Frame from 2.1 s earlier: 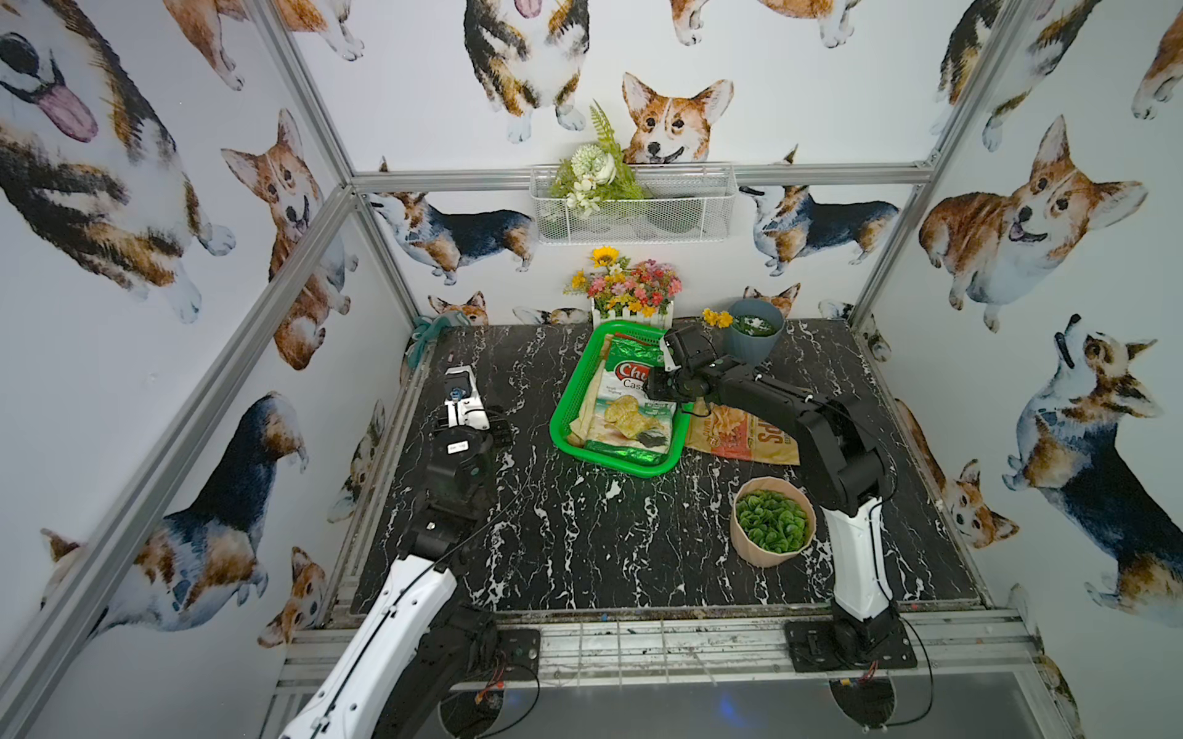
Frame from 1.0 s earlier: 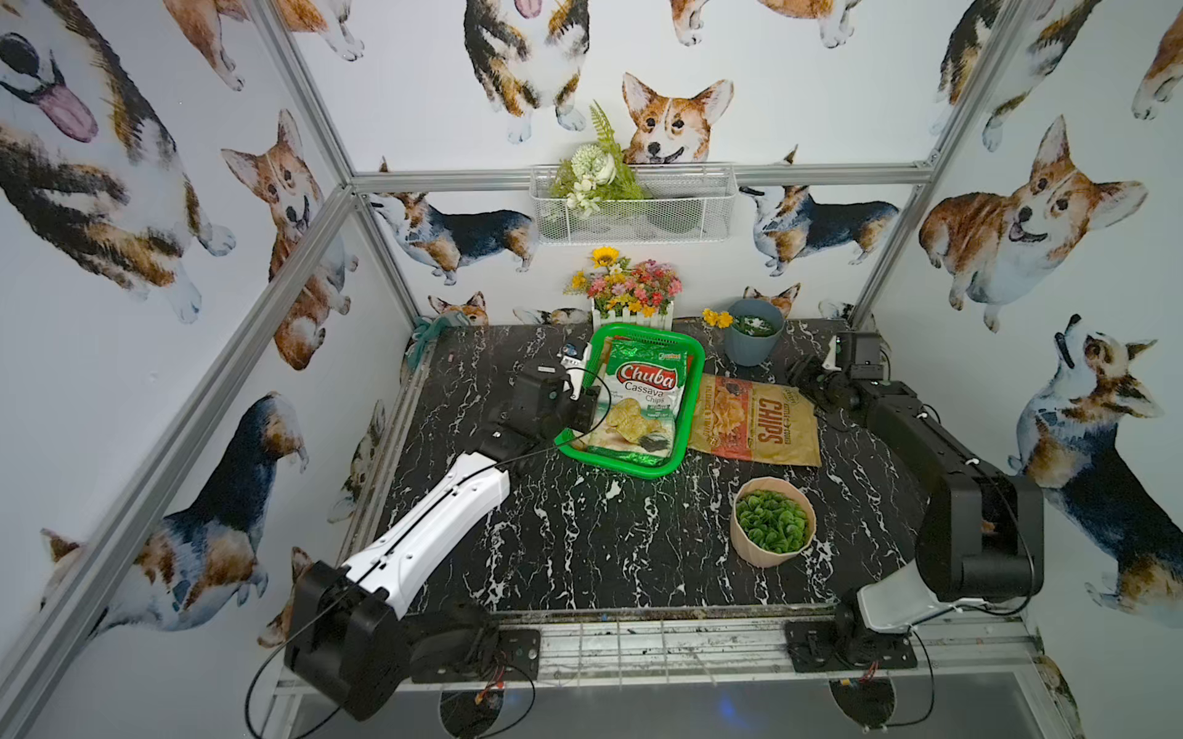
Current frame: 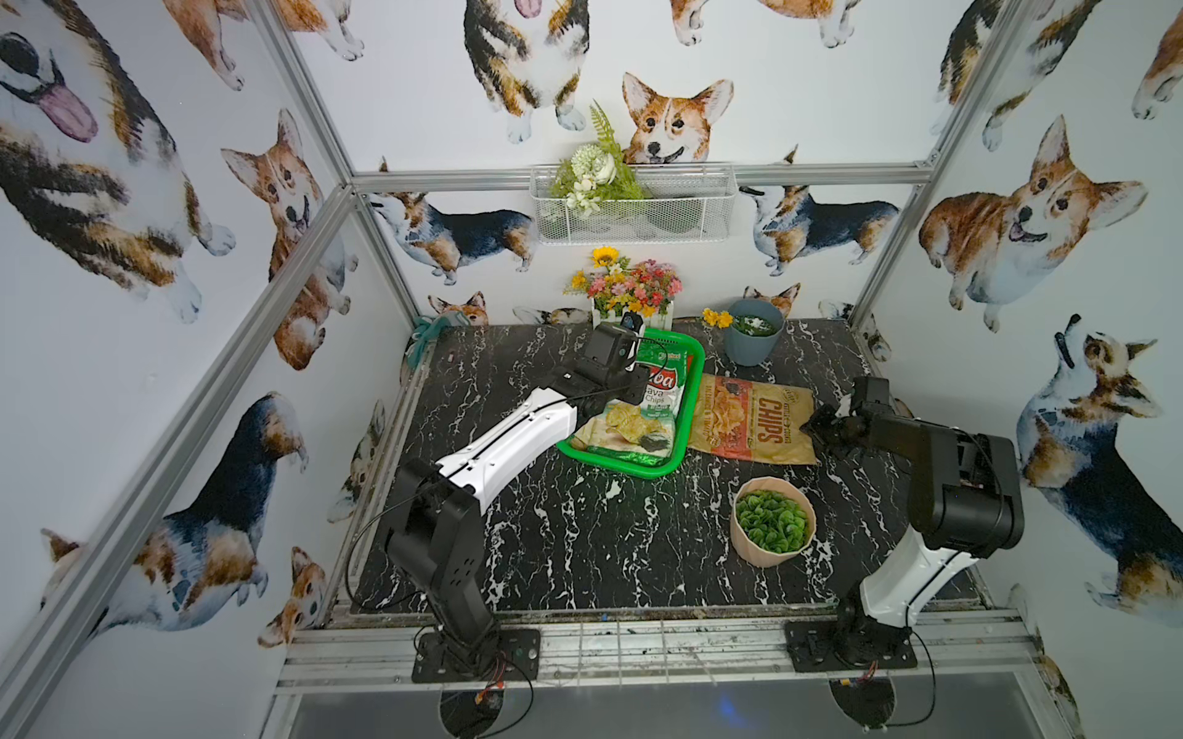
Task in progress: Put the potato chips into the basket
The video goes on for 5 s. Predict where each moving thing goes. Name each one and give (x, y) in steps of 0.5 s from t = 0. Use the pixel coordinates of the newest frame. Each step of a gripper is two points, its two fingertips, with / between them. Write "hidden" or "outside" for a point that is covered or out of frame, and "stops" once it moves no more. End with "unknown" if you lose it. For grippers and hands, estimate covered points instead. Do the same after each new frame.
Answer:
brown chips bag: (752, 421) (785, 388) (757, 361) (707, 341) (657, 322) (643, 344) (639, 377) (634, 410) stops
robot's left gripper: (622, 367)/(646, 374) (614, 362)/(639, 367) (596, 347)/(623, 352) (527, 347)/(556, 345) (514, 354)/(542, 350) (510, 364)/(538, 360) (502, 367)/(530, 362) stops
robot's right gripper: (801, 427)/(808, 435) (820, 361)/(820, 361) (773, 289)/(773, 289) (723, 260)/(724, 260) (689, 268)/(689, 268) (660, 282)/(661, 282) (623, 335)/(630, 338) (577, 364)/(588, 368) (622, 380)/(634, 384) (611, 431)/(622, 433) (601, 406)/(612, 408)

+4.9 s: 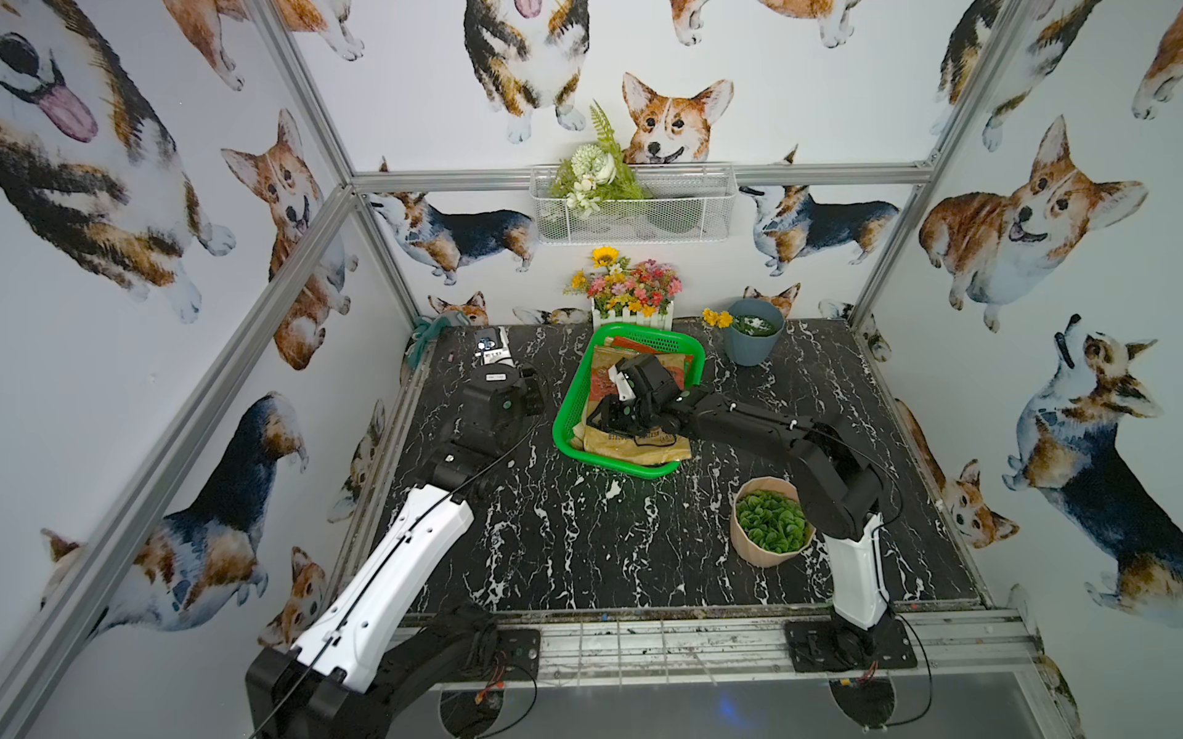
robot's left gripper: (503, 369)/(530, 364) (505, 371)/(531, 365) (508, 367)/(535, 362) (508, 369)/(535, 364) (506, 371)/(532, 366) (506, 371)/(533, 366) (473, 381)/(499, 372) (439, 442)/(467, 430) (452, 444)/(481, 436) (483, 428)/(511, 427) (483, 423)/(515, 421)
robot's right gripper: (590, 420)/(600, 422) (670, 409)/(683, 411) (670, 428)/(682, 431) (646, 440)/(658, 442) (642, 413)/(656, 412) (639, 446)/(652, 446) (707, 364)/(724, 368) (828, 421)/(849, 431) (808, 434)/(830, 438) (791, 427)/(837, 432) (791, 427)/(837, 432)

